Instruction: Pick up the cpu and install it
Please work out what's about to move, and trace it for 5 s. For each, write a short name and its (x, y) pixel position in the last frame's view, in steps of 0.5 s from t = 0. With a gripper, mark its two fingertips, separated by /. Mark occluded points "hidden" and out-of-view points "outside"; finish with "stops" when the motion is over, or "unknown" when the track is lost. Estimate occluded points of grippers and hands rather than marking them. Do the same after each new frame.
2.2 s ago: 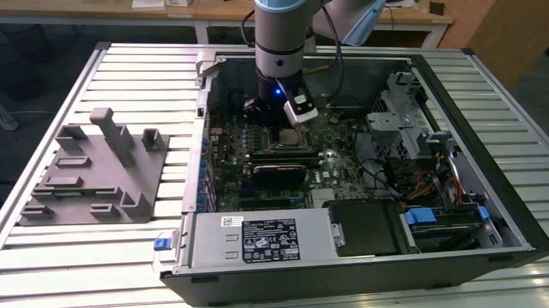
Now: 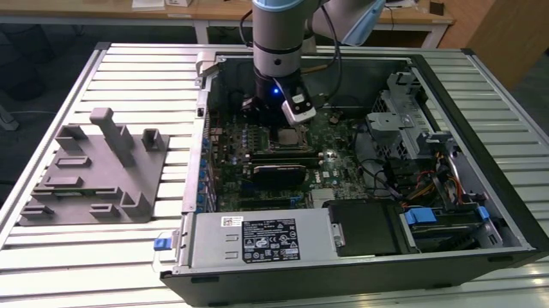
gripper: (273, 137)/(273, 137) (273, 135)/(273, 135) (273, 133)/(273, 133) (273, 132)/(273, 132) (278, 132)/(278, 132) (283, 132)/(283, 132) (287, 132)/(286, 132) stops

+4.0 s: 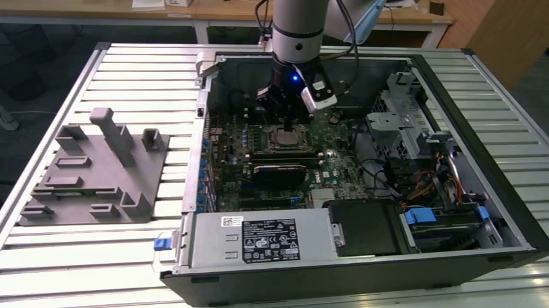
gripper: (287, 128)/(287, 128) (287, 128)/(287, 128) (287, 128)/(287, 128) (287, 128)/(287, 128) (287, 128)/(287, 128) (287, 128)/(287, 128) (287, 127)/(287, 127) (286, 127)/(286, 127) (284, 127)/(284, 127) (279, 128)/(279, 128) (275, 128)/(274, 128)

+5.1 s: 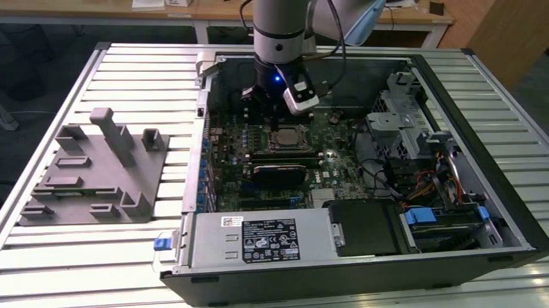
gripper: (274, 128)/(274, 128) (270, 128)/(270, 128) (267, 128)/(267, 128) (266, 128)/(266, 128) (266, 127)/(266, 127) (267, 125)/(266, 125) (267, 124)/(266, 124) (264, 124)/(264, 124) (261, 124)/(260, 124) (260, 123)/(260, 123) (260, 120)/(259, 120)

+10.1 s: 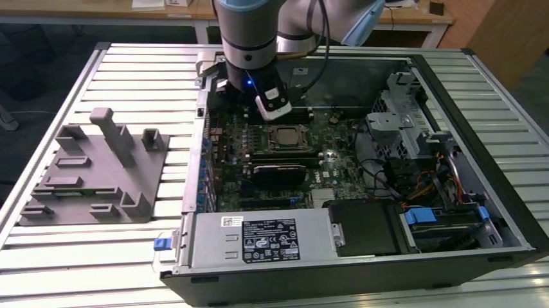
thin metal CPU socket lever: (261, 119) (261, 119) (261, 119) (261, 119) (262, 119) (265, 118) (269, 118) (279, 119) stops
gripper: (253, 113)/(253, 113) (253, 110)/(253, 110) (253, 108)/(253, 108) (253, 107)/(253, 107) (255, 107)/(255, 107) (260, 107)/(259, 107) (266, 107)/(266, 107) (272, 107)/(272, 107) (279, 107)/(279, 107) (285, 107)/(285, 107) (287, 107)/(287, 107)

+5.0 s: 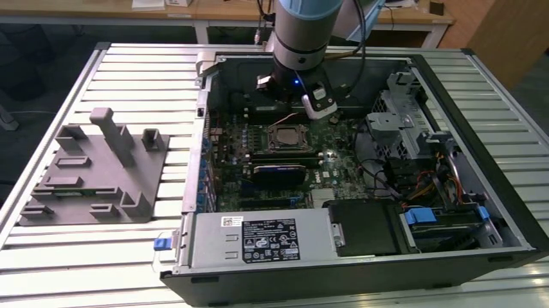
gripper: (287, 107)/(287, 107) (287, 107)/(287, 107) (290, 109)/(289, 109) (291, 110)/(291, 110) (291, 112)/(291, 112) (292, 113)/(291, 113) stops

